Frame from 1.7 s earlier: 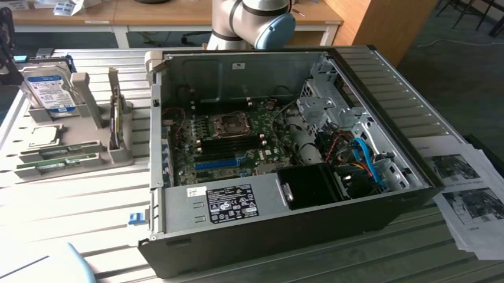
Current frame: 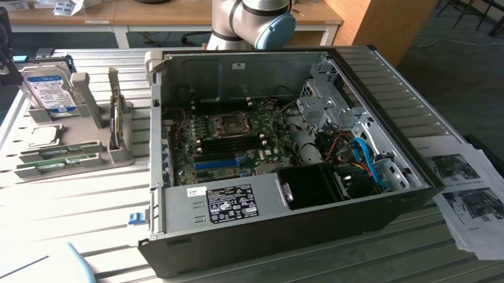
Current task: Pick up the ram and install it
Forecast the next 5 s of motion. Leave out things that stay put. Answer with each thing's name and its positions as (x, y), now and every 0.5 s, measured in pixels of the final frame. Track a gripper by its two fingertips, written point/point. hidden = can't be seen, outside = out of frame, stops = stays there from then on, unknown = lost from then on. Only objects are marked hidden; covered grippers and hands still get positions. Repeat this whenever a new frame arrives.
black robot gripper: (12, 84)/(19, 79) (12, 84)/(19, 79) (12, 85)/(19, 79) (12, 85)/(19, 80) (13, 86)/(20, 80) (13, 86)/(20, 81) (14, 88)/(21, 83) (16, 90)/(23, 84) (17, 91)/(24, 86) stops

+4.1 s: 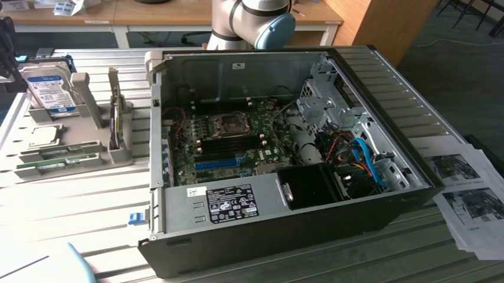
black robot gripper: (17, 91)/(24, 86) (18, 93)/(25, 87) (18, 94)/(26, 88) (19, 94)/(26, 88) (20, 96)/(27, 90) (21, 98)/(28, 91) (23, 99)/(30, 93) (24, 101)/(31, 94) (25, 103)/(32, 97) (26, 106)/(33, 99) (27, 108)/(34, 101)

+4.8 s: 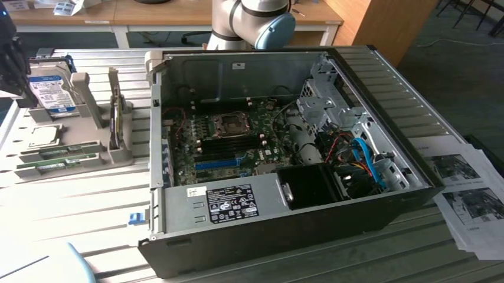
black robot gripper: (27, 107)/(34, 101) (28, 108)/(35, 102) (29, 110)/(36, 103) (29, 110)/(36, 104) (29, 111)/(36, 104) (30, 111)/(37, 105) (30, 112)/(37, 106) (30, 113)/(37, 106) (31, 115)/(38, 107) (32, 116)/(39, 109) (34, 119)/(41, 111)

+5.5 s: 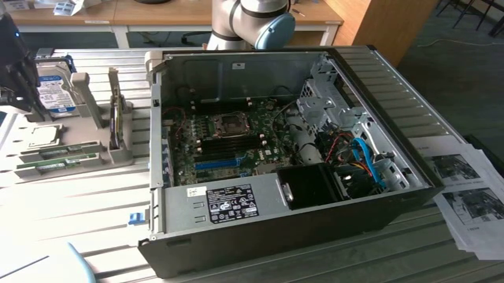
black robot gripper: (35, 121)/(43, 113) (36, 122)/(43, 114) (36, 123)/(43, 115) (36, 124)/(43, 116) (36, 125)/(43, 117) (35, 127)/(43, 119) (35, 128)/(43, 120) (35, 129)/(43, 121) (35, 130)/(43, 121) (36, 132)/(44, 123) (37, 134)/(44, 125)

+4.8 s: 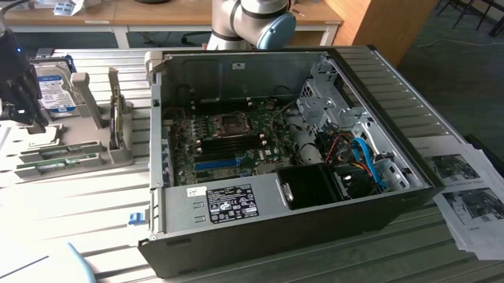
black robot gripper: (37, 133)/(44, 124) (38, 135)/(45, 126) (39, 137)/(45, 128) (40, 139)/(46, 129) (41, 141)/(47, 131) (42, 142)/(48, 133) (43, 144)/(49, 135) (44, 146)/(50, 137) (45, 148)/(51, 138) (46, 150)/(52, 140) (47, 152)/(53, 142)

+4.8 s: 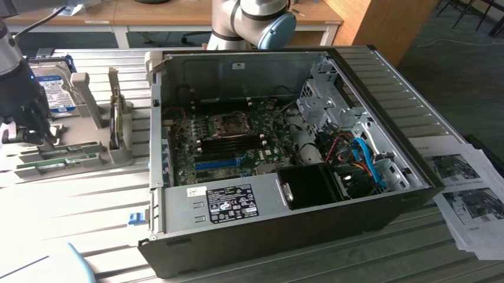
black robot gripper: (46, 151)/(53, 141) (48, 153)/(54, 143) (49, 155)/(55, 145) (50, 156)/(55, 146) (51, 157)/(56, 147) (52, 158)/(57, 148) (53, 159)/(58, 149) (54, 159)/(59, 149) (56, 158)/(62, 149) (58, 158)/(64, 149) (60, 158)/(66, 149)

